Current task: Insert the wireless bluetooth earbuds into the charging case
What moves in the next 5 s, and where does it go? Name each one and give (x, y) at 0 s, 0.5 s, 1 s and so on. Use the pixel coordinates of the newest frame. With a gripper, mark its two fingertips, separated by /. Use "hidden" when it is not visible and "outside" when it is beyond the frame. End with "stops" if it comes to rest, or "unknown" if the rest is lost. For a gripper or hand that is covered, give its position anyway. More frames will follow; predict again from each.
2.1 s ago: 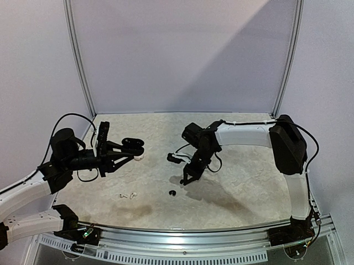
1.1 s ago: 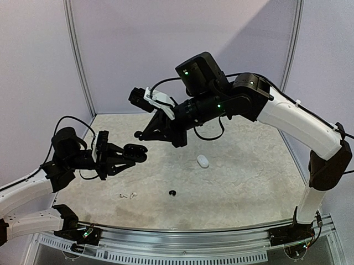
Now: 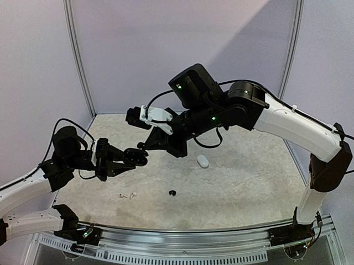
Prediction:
black charging case: (136, 157) (136, 157) (137, 157) (136, 155) (136, 160) (136, 166) (139, 165) (139, 163) stops
black earbud: (141, 146) (132, 151) (134, 152) (144, 144) (162, 138) (176, 142) (180, 157) (191, 200) (192, 205) stops
robot's right gripper: (145, 148)/(145, 147) (134, 154)/(134, 153) (134, 157)/(134, 156) (147, 148)/(147, 147) (164, 143)/(164, 142) (180, 146)/(180, 146) (183, 153)/(183, 152) (193, 203)/(194, 203) (194, 204)/(198, 202) (178, 176)/(189, 164) (146, 169)/(152, 142)

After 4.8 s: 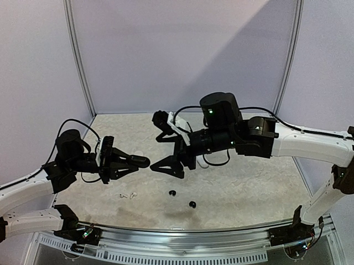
robot's left gripper: (138, 161)/(138, 168) (138, 160)/(138, 167) (138, 161)/(138, 169) (138, 161)/(138, 169) (138, 166)/(138, 173) (139, 167)/(138, 174) (139, 166)/(138, 173) (138, 166)/(138, 173) (137, 166)/(137, 173) stops
robot's right gripper: (152, 167)/(158, 139) (142, 165)/(149, 137) (142, 166)/(150, 139) (142, 165)/(150, 140) (143, 157)/(153, 134) (142, 157)/(151, 133) (142, 157)/(149, 133) (162, 140)/(176, 126) (170, 145)/(178, 141) (172, 181)/(179, 177) (173, 189)/(177, 186)

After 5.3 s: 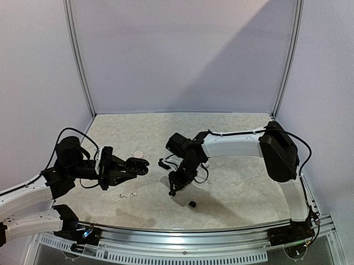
black charging case: (137, 166) (137, 167) (137, 167) (137, 166) (138, 164) (139, 162) (139, 162) (139, 162) (139, 161) (138, 159) (138, 158)
black earbud: (173, 193) (172, 194) (172, 195) (170, 175) (159, 133) (130, 147) (132, 158) stops
robot's left gripper: (137, 168)/(136, 175) (137, 169)/(136, 176) (137, 169)/(136, 176) (137, 169)/(136, 176) (138, 166)/(137, 173) (138, 165)/(138, 171) (138, 164)/(138, 171) (138, 164)/(138, 171) (138, 164)/(138, 170) (138, 162)/(138, 168) (137, 160)/(138, 166)
robot's right gripper: (172, 191)/(176, 189) (172, 192)/(173, 191) (171, 195)/(172, 194) (172, 190)/(172, 189) (158, 119)/(158, 118) (131, 151)/(131, 150) (133, 157)/(133, 156) (134, 161)/(134, 161) (134, 165)/(133, 159) (132, 152)/(132, 143) (177, 142)/(182, 136)

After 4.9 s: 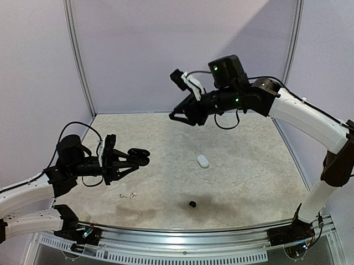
black charging case: (138, 157) (136, 163) (136, 173) (137, 185) stops
black earbud: (192, 204) (192, 204) (192, 204) (192, 204) (191, 204) (188, 203) (187, 202) stops
black earbud: (133, 160) (131, 166) (130, 175) (131, 187) stops
robot's left gripper: (138, 160)/(138, 166) (136, 166)/(135, 173) (136, 175)/(135, 182) (137, 186)/(135, 193) (137, 186)/(135, 193) (137, 185)/(135, 192) stops
robot's right gripper: (169, 118)/(174, 112) (192, 184)/(196, 177) (194, 192)/(199, 187) (198, 199)/(203, 194) (201, 203)/(204, 200) (193, 208)/(195, 207) (190, 207)/(192, 205) (192, 201)/(195, 197) (187, 194)/(190, 191) (189, 197)/(191, 195) (186, 201)/(188, 198)

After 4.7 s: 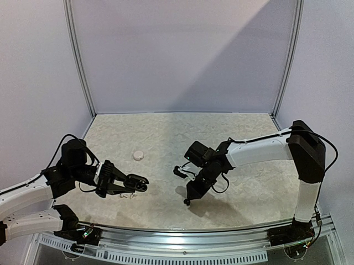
black charging case: (136, 183) (136, 182) (134, 183) (134, 188) (132, 196) (130, 201) (130, 202) (130, 202) (132, 198) (136, 184) (139, 175)
black earbud: (187, 202) (185, 203) (184, 203) (183, 202) (183, 200) (184, 198) (196, 185) (201, 179) (193, 175) (177, 167) (174, 183)
black earbud: (131, 184) (130, 184) (129, 185) (128, 190) (127, 198) (125, 202) (125, 203) (125, 203) (126, 203) hidden hidden
robot's left gripper: (136, 183)/(134, 191) (136, 183)/(134, 190) (135, 183)/(133, 190) (134, 188)/(132, 195) (133, 196)/(130, 204) (131, 200)/(128, 207) (131, 200)/(128, 207) (131, 200)/(128, 207) (133, 197)/(130, 204) (137, 182)/(135, 189) (139, 173)/(139, 180)
robot's right gripper: (189, 198)/(191, 196) (184, 202)/(187, 199) (182, 204)/(184, 202) (181, 202)/(182, 200) (181, 202)/(183, 200) (182, 198)/(183, 197) (195, 183)/(198, 182) (201, 178)/(204, 177) (192, 179)/(194, 177) (174, 164)/(175, 162) (172, 173)/(172, 171)

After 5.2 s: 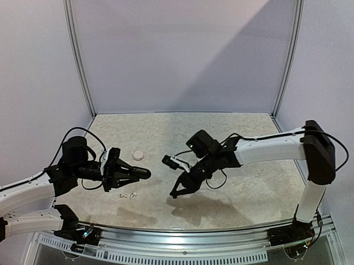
black earbud: (174, 195) (180, 212) stops
robot's right gripper: (172, 194)/(173, 193) (179, 212)/(180, 211) (178, 207)/(183, 202) (170, 187)/(178, 169) (140, 176)/(148, 152) (141, 176)/(149, 153) (142, 173)/(149, 151) (143, 168)/(152, 148) (154, 154)/(166, 138) (175, 160)/(187, 151) (185, 202)/(190, 199)

